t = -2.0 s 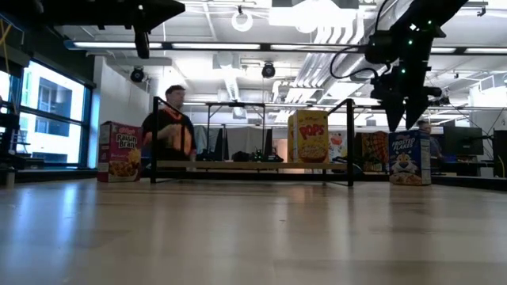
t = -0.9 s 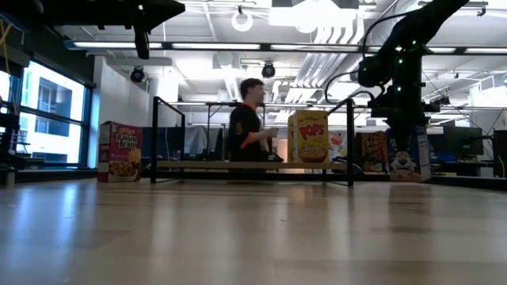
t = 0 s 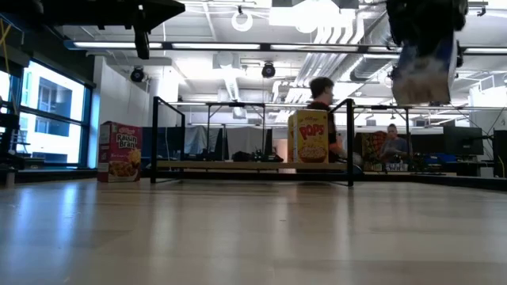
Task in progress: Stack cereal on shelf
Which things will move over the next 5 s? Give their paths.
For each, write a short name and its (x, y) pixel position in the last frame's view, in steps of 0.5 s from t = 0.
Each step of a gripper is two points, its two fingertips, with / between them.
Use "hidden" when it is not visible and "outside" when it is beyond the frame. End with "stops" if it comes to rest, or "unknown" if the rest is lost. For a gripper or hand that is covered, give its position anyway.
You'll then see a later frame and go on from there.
blue Frosted Flakes box: (425, 66) (277, 3) (269, 82) (257, 120) (262, 134) (260, 136) stops
robot's left gripper: (186, 7)/(186, 7) outside outside stops
robot's right gripper: (421, 57)/(424, 68) outside/(285, 9) (268, 79)/(271, 81) (255, 116)/(258, 115) (260, 129)/(264, 129) (257, 129)/(265, 129) (261, 130)/(267, 128) (264, 130)/(267, 126) (264, 131)/(265, 127) (262, 130)/(263, 129) (259, 127)/(258, 127)

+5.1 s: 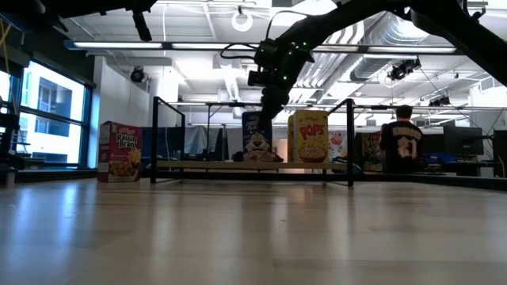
robot's right gripper: (259, 127)/(258, 127) (259, 127)/(259, 127) (258, 124)/(259, 125) (259, 82)/(260, 89) (273, 7)/(269, 30) (317, 7)/(321, 39) outside outside outside outside outside

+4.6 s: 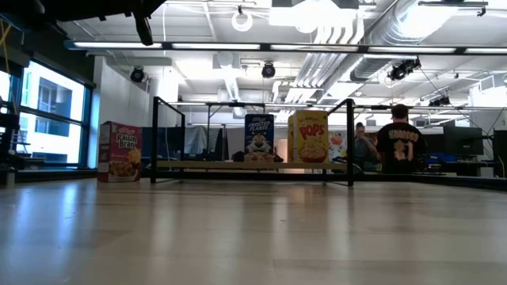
blue Frosted Flakes box: hidden hidden hidden (388, 2) (313, 55) (272, 111) (270, 132) (267, 133) (264, 134) stops
robot's right gripper: outside outside outside outside (274, 30)/(279, 37) (269, 109)/(272, 109) (267, 118)/(270, 118) (265, 119)/(269, 119) (260, 114)/(264, 114) (265, 101)/(271, 102) (276, 80)/(280, 83)

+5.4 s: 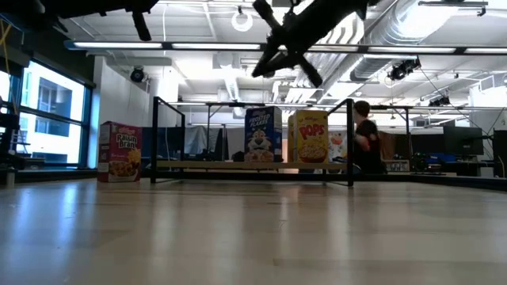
robot's left gripper: outside outside outside outside outside outside outside (183, 37)/(186, 25) (129, 98)/(144, 91) (121, 115)/(135, 111) (119, 128)/(133, 125)
robot's right gripper: (252, 74)/(252, 74) (267, 121)/(267, 121) (269, 132)/(269, 132) (271, 134)/(271, 134) (294, 125)/(294, 125) (326, 69)/(326, 69) (312, 8)/(312, 8) (310, 15)/(310, 15) (314, 34)/(314, 34) (316, 41)/(316, 41) (316, 41)/(316, 41)

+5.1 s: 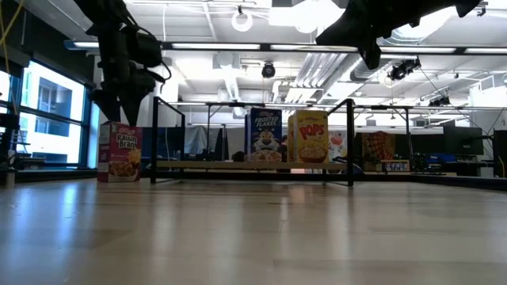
purple Raisin Bran box: (120, 152) (120, 152) (120, 152) (103, 119) (123, 67) (173, 82) (206, 114) (211, 134) stops
robot's left gripper: (119, 130)/(133, 127) (118, 138)/(132, 136) (120, 138)/(129, 137) (107, 108)/(115, 106) (120, 57)/(124, 45) (203, 47)/(206, 39) (208, 99)/(210, 97) (212, 121)/(212, 120) (214, 121)/(213, 120) (214, 121)/(213, 121) (218, 110)/(218, 109)

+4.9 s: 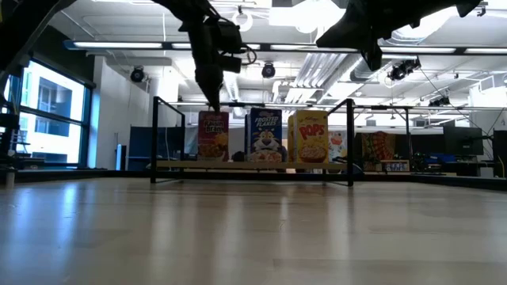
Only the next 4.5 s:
robot's left gripper: (217, 113)/(217, 112) (225, 71)/(229, 67) outside outside outside outside outside outside outside outside
robot's right gripper: (316, 44)/(316, 44) (314, 38)/(314, 38) (309, 17)/(309, 17) outside outside/(308, 10) outside/(308, 12) outside/(309, 23) (310, 0)/(311, 32) (311, 3)/(312, 34) (311, 5)/(313, 36)

